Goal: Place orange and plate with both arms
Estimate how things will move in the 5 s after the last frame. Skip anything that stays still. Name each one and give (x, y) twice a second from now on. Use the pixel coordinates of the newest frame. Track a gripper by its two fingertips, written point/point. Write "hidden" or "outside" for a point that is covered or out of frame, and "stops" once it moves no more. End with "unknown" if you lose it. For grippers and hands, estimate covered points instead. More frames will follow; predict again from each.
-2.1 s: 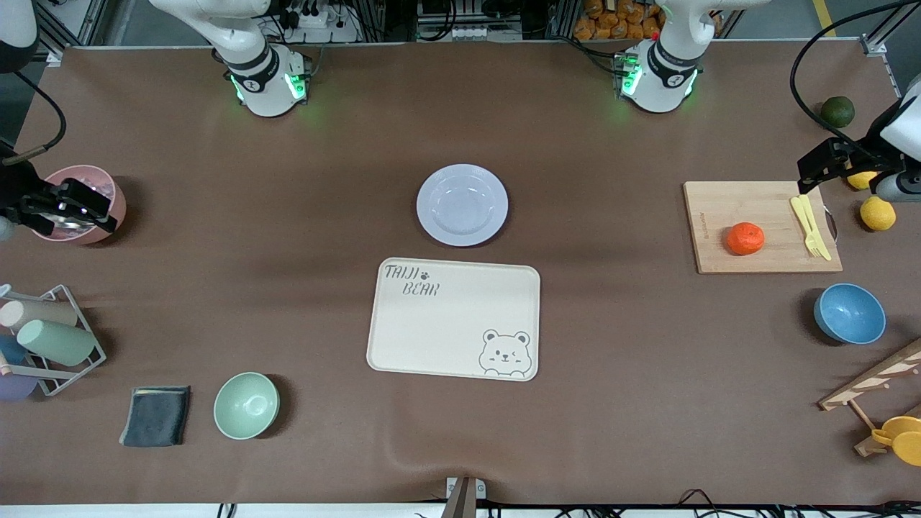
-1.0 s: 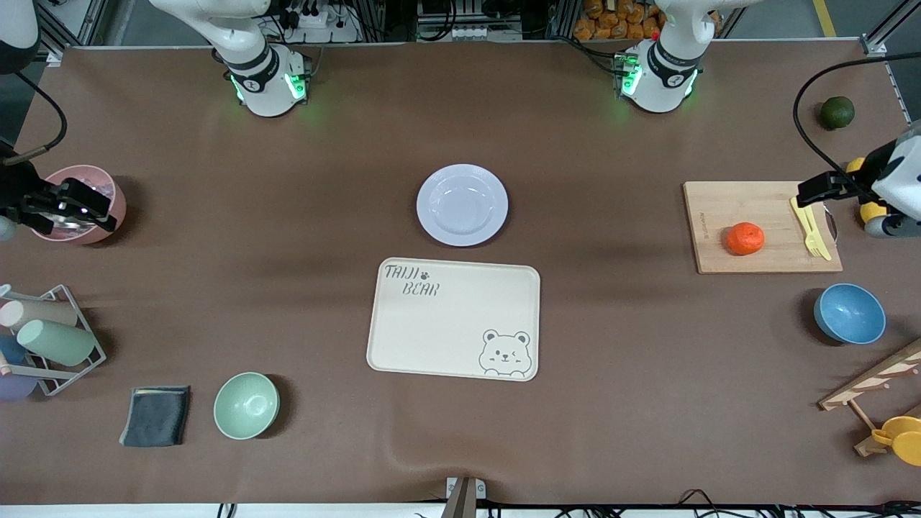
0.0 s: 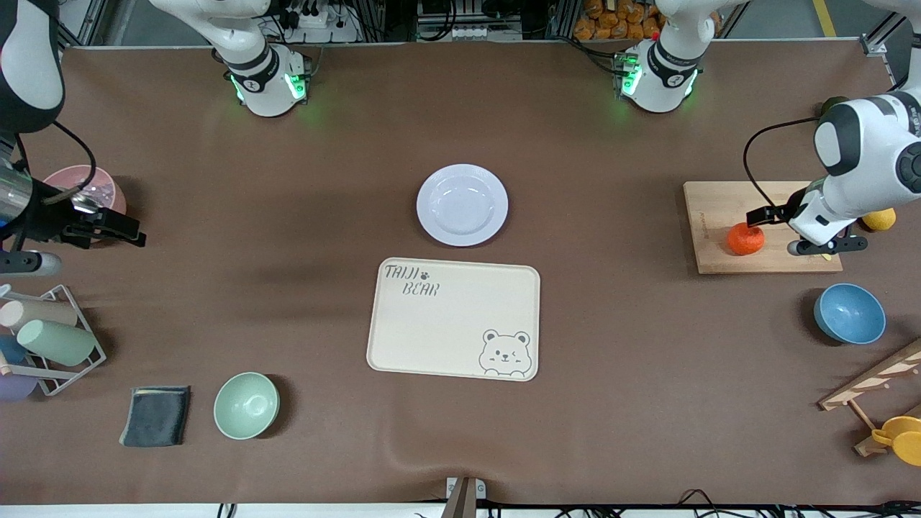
orange: (744, 239) (744, 239) (744, 239) (744, 239) (744, 239) (744, 239) (744, 239) (741, 237) (711, 242) (645, 241) hidden
robot's left gripper: (752, 223)/(792, 220) (744, 230)/(782, 226) (737, 235)/(774, 231) (735, 235)/(772, 231) (730, 234)/(766, 231) (727, 235)/(759, 231) (731, 235)/(757, 232) (725, 234)/(751, 231) (708, 237)/(734, 234) (625, 238)/(654, 233) (546, 223)/(575, 214)
robot's right gripper: (90, 243)/(140, 241) (141, 242)/(185, 237) (202, 248)/(237, 243) (235, 244)/(261, 243) (265, 242)/(280, 240) (280, 242)/(292, 241) (288, 242)/(297, 240) (293, 244)/(302, 241) (297, 243)/(305, 239) (302, 243)/(310, 239) (321, 244)/(329, 239)

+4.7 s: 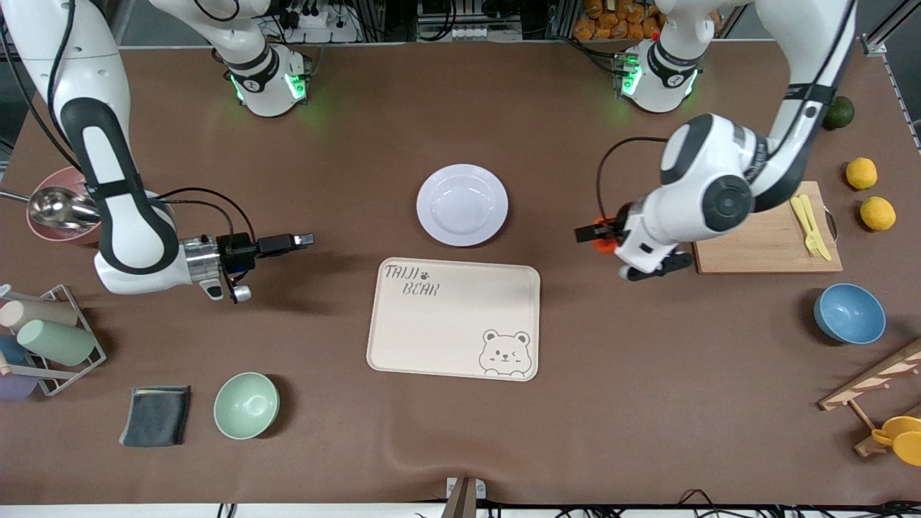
orange: (609, 237) hidden hidden hidden hidden (466, 203) (466, 203) (466, 203) (466, 203) (466, 203) (473, 211)
robot's left gripper: (590, 233)/(618, 225) (506, 213)/(533, 203) (463, 196)/(487, 183) (453, 201)/(475, 188) (447, 210)/(475, 193) (446, 216)/(476, 197) (487, 233)/(522, 211) (598, 277)/(640, 256) (694, 269)/(742, 253) (757, 243)/(812, 229) (806, 210)/(869, 202)
robot's right gripper: (307, 242)/(314, 238) (326, 245)/(335, 238) (327, 242)/(335, 233) (328, 242)/(336, 234) (338, 246)/(347, 236) (368, 240)/(377, 230) (380, 235)/(389, 226) (391, 230)/(400, 220) (408, 226)/(415, 218) (425, 221)/(432, 215) (428, 219)/(429, 218)

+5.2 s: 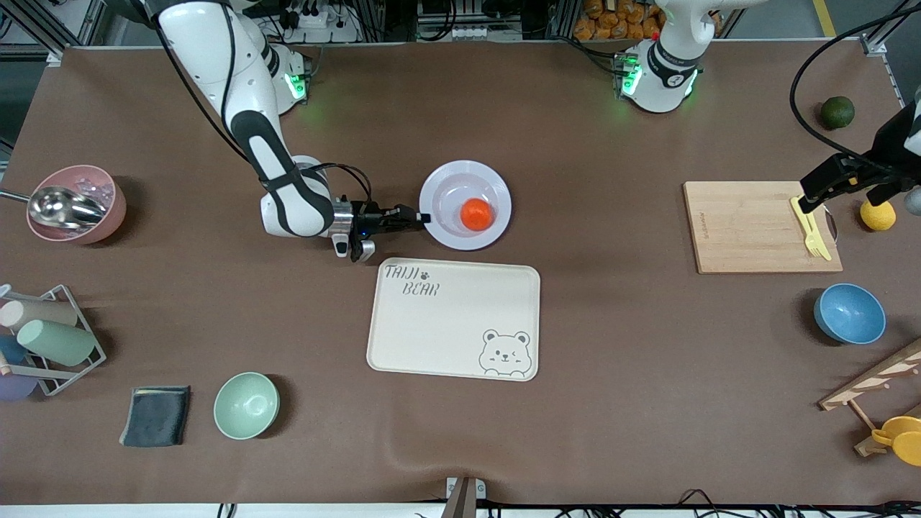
orange: (476, 214) (482, 216) (488, 225) (484, 243) (477, 282) (475, 305) (477, 313) stops
white plate: (465, 204) (467, 208) (473, 214) (468, 237) (462, 274) (459, 297) (462, 306) stops
robot's left gripper: (806, 208)/(868, 200) (827, 196)/(890, 188) (845, 177)/(912, 171) (841, 176)/(908, 171) (838, 176)/(905, 171) (830, 176)/(897, 172) (822, 172)/(889, 169) (821, 171)/(887, 168) (823, 170)/(890, 166) (811, 169)/(877, 167) (807, 171)/(872, 168)
robot's right gripper: (429, 218)/(430, 217) (430, 219)/(430, 219) (437, 219)/(438, 219) (423, 244)/(423, 243) (418, 283)/(419, 283) (418, 302)/(418, 302) (421, 308)/(421, 308) (423, 309)/(424, 309) (415, 313)/(422, 309) (413, 313)/(421, 310) (398, 310)/(411, 309)

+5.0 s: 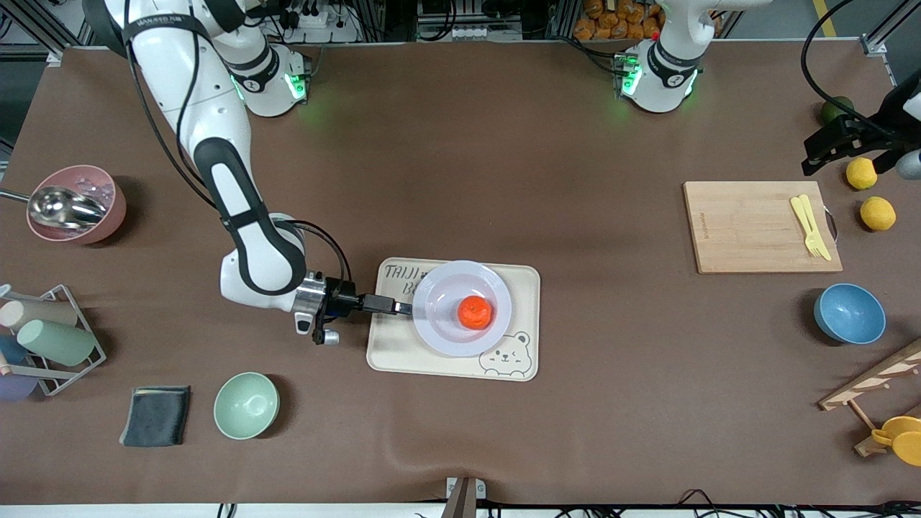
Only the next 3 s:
robot's right gripper: (397, 310)/(410, 309) (368, 307)/(385, 308) (310, 309)/(327, 308) (190, 307)/(218, 300) (74, 275)/(118, 265) (9, 255)/(66, 245) outside/(55, 197)

